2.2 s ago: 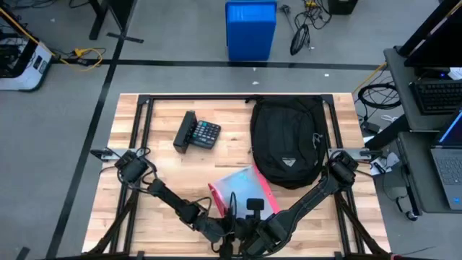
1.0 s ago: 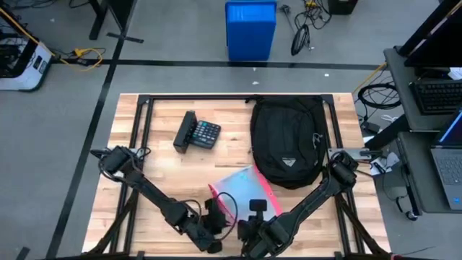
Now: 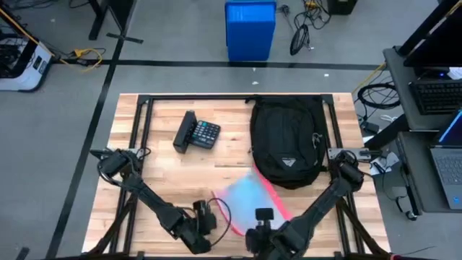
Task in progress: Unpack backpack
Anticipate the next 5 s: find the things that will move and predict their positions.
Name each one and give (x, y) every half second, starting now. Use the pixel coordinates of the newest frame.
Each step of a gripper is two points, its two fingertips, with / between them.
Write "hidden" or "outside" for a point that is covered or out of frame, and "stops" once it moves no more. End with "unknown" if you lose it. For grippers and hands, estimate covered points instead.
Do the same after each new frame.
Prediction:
left gripper: (216, 215)/(216, 218) (223, 222)/(222, 225) (233, 224)/(232, 226) (239, 221)/(239, 224) (243, 223)/(241, 231) (248, 224)/(242, 235) (251, 225)/(244, 237) (253, 226)/(246, 236) (253, 222)/(247, 233) (253, 220)/(248, 231) (251, 223)/(246, 233)

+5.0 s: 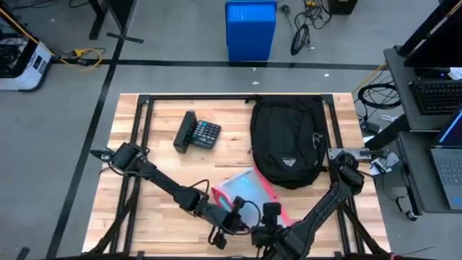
left gripper: (251, 223)/(246, 233) (252, 222)/(246, 233) (251, 222)/(246, 233) (251, 222)/(245, 233) (250, 227)/(246, 235) (249, 230)/(246, 235) (246, 236)/(244, 239) (242, 236)/(241, 239) (241, 233)/(239, 236) (239, 229)/(238, 232) (238, 225)/(236, 228)

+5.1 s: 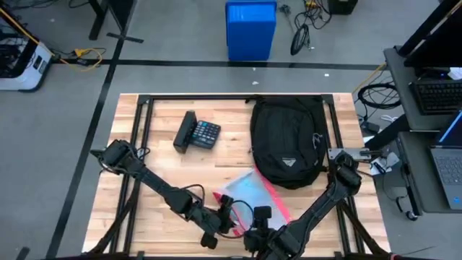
left gripper: (238, 225)/(236, 227) (238, 224)/(236, 227) (237, 222)/(235, 225) (237, 222)/(235, 225) (237, 226)/(235, 229) (237, 226)/(236, 228) (238, 219)/(237, 222) (241, 220)/(239, 223) (243, 221)/(242, 224) (247, 219)/(246, 222) (248, 215)/(247, 217)
right gripper: (249, 230)/(252, 229) (245, 231)/(248, 230) (246, 229)/(249, 227) (249, 228)/(252, 227) (250, 229)/(253, 228) (251, 228)/(254, 227) (250, 226)/(253, 224) (252, 224)/(255, 222) (251, 220)/(254, 219) (251, 219)/(254, 217) (255, 221)/(258, 220)

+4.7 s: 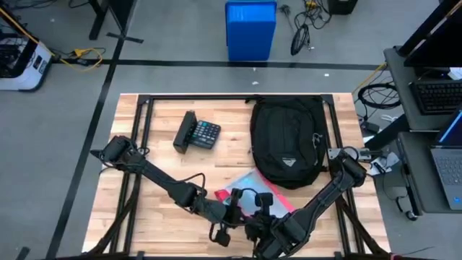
translucent pouch with pink trim: (256, 200) (263, 203) (263, 203) (263, 202) (264, 202) (265, 201) (265, 201) (264, 200) (249, 199) (230, 197) (227, 196)
left gripper: (249, 219)/(248, 222) (248, 212)/(247, 214) (246, 213)/(245, 216) (244, 214)/(244, 217) (240, 213)/(239, 216) (232, 210)/(231, 213) (227, 208)/(227, 211) (223, 206)/(222, 208) (214, 198)/(213, 201) (203, 188)/(203, 191) (196, 183)/(196, 186)
right gripper: (250, 218)/(253, 217) (258, 223)/(261, 222) (259, 222)/(262, 221) (259, 221)/(262, 220) (262, 221)/(265, 219) (270, 222)/(273, 221) (273, 222)/(276, 220) (274, 220)/(277, 219) (268, 211)/(270, 209) (257, 200)/(260, 198) (254, 202)/(256, 200)

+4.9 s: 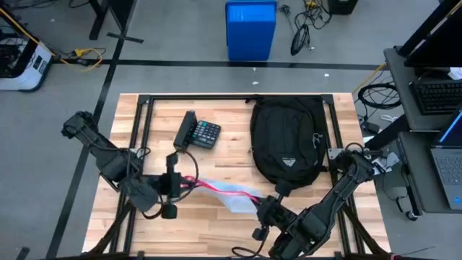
translucent pouch with pink trim: (227, 195) (230, 199) (231, 204) (231, 206) (231, 207) (231, 209) (238, 213) (245, 217) (246, 219) (246, 221) (243, 216)
left gripper: (197, 183)/(197, 186) (191, 185)/(191, 188) (180, 188)/(180, 190) (174, 192)/(174, 194) (169, 196)/(169, 199) (165, 201)/(164, 203) (191, 190)/(190, 200) (217, 178)/(216, 196) (235, 176)/(230, 193) (247, 187)/(237, 200) (244, 188)/(235, 198)
right gripper: (253, 201)/(256, 199) (255, 204)/(257, 202) (263, 207)/(265, 205) (265, 208)/(267, 205) (265, 208)/(267, 206) (266, 209)/(268, 206) (264, 209)/(266, 206) (262, 209)/(265, 206) stops

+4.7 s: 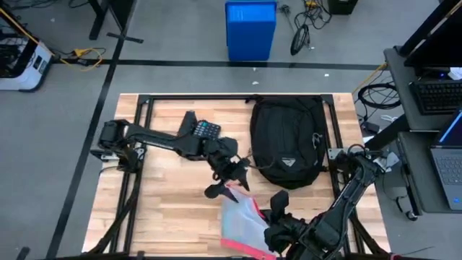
translucent pouch with pink trim: (247, 222) (241, 212) (235, 201) (230, 191) (213, 198) (208, 203) (207, 204) (207, 203) (208, 202) (216, 190) (218, 181)
black backpack: (288, 141) (288, 141) (288, 141) (288, 141) (288, 141) (289, 141) (289, 140) (290, 140) (289, 139) (278, 147) (266, 153)
left gripper: (250, 191)/(239, 203) (240, 186)/(232, 195) (230, 180)/(225, 187) (220, 175)/(218, 178) (201, 185)/(200, 188) (195, 194)/(194, 197) (195, 196)/(193, 199) (195, 195)/(194, 198) (197, 194)/(195, 197) (201, 182)/(200, 185) (204, 169)/(202, 174)
right gripper: (259, 213)/(261, 210) (262, 211)/(264, 205) (264, 209)/(267, 200) (267, 207)/(269, 195) (267, 198)/(278, 190) (272, 188)/(287, 183) (280, 185)/(290, 183) (283, 181)/(287, 180) (281, 165)/(285, 165) (270, 155)/(273, 154) (264, 146)/(267, 145)

